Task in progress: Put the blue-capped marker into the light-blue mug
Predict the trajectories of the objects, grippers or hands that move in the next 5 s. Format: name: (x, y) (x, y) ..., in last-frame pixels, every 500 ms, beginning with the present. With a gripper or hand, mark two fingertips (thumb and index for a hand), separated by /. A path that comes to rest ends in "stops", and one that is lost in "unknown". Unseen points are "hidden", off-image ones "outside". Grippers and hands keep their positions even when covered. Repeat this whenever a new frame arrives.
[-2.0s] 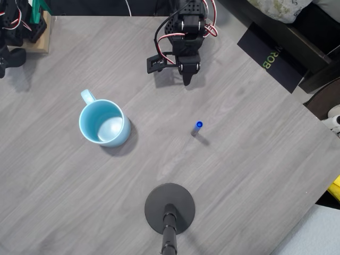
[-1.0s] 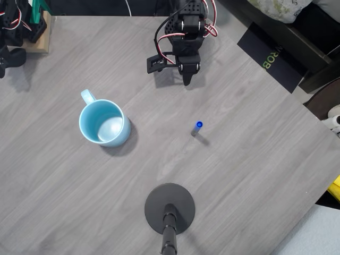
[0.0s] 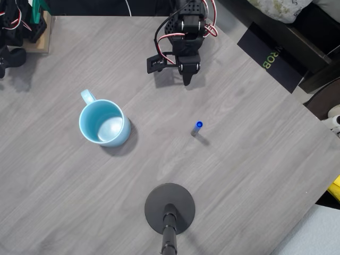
blue-capped marker: (197, 129) (197, 129) (197, 129) (197, 129) (197, 129) (197, 129) (197, 129) (197, 129) (196, 127) (183, 123) (153, 118)
black robot gripper: (185, 84)/(187, 84) (186, 85)/(187, 85) (183, 88)/(188, 88) (169, 93)/(185, 97) (175, 100)/(205, 102) (179, 115)/(209, 115) (183, 127)/(213, 126) (187, 131)/(215, 129) (190, 134)/(208, 133) (179, 133)/(185, 133) (146, 127)/(154, 128)

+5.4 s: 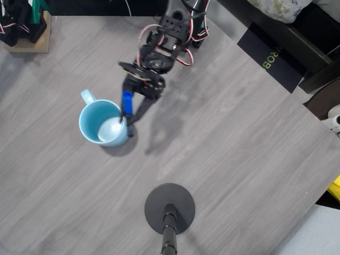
blue-capped marker: (129, 114) (117, 107) (107, 104) (103, 117) (100, 124) stops
black robot gripper: (120, 122)/(128, 125) (108, 114)/(115, 117) (100, 109)/(106, 112) (110, 117)/(114, 119) (133, 123)/(135, 124) (164, 116)/(165, 116) (184, 109)/(186, 109) (190, 102)/(191, 101) (192, 95)/(194, 94) (191, 89)/(192, 88) (190, 85)/(191, 84)
human hand: outside outside outside outside outside outside (17, 78)/(4, 94) (19, 68)/(10, 86) (22, 60)/(15, 79) (20, 53)/(17, 73) outside

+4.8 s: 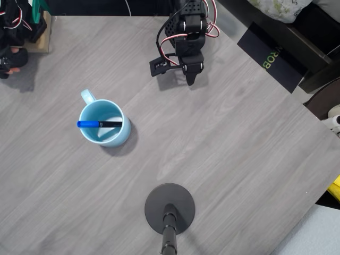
black robot gripper: (190, 85)/(191, 84) (188, 85)/(189, 84) (180, 84)/(182, 84) (180, 84)/(182, 84) (183, 85)/(185, 84) (186, 85)/(187, 84) stops

